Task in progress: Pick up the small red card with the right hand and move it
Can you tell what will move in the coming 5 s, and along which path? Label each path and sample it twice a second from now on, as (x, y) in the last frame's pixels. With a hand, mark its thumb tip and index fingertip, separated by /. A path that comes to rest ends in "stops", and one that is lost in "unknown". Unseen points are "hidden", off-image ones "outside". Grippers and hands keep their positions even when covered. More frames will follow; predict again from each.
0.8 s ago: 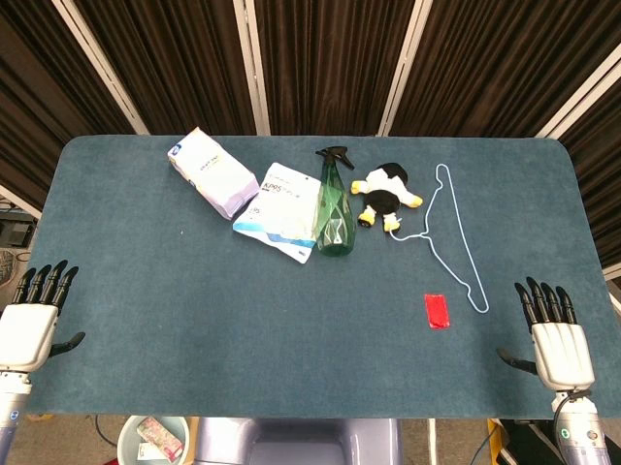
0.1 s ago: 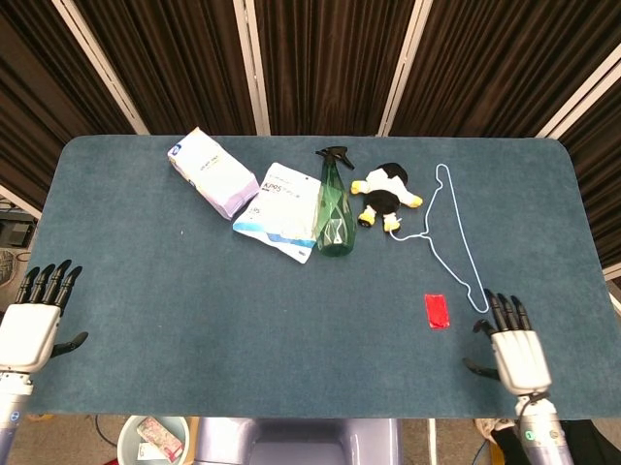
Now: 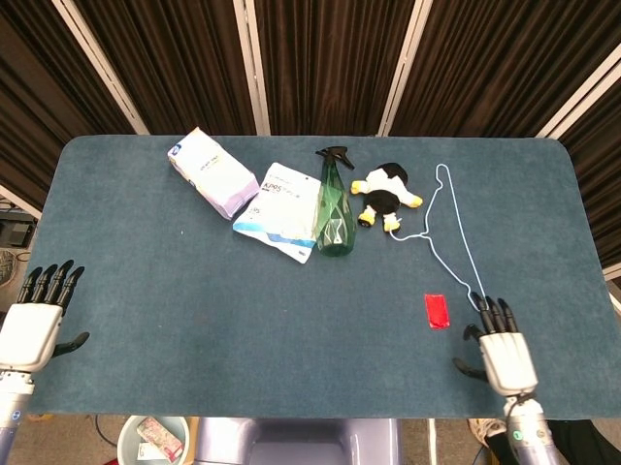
small red card: (437, 311) (437, 311) (437, 311) (437, 311) (437, 311) (437, 310) (437, 310) (437, 308) (453, 280) (471, 255) (498, 300)
right robot hand: (454, 359)/(466, 337) (444, 348)/(455, 333) (438, 341)/(448, 328) (436, 336)/(446, 323) (434, 328)/(443, 317) (433, 325)/(441, 316) (432, 321)/(441, 316) (433, 318)/(441, 314) (447, 283)/(453, 278) (462, 259)/(470, 255) (491, 307)/(500, 307)

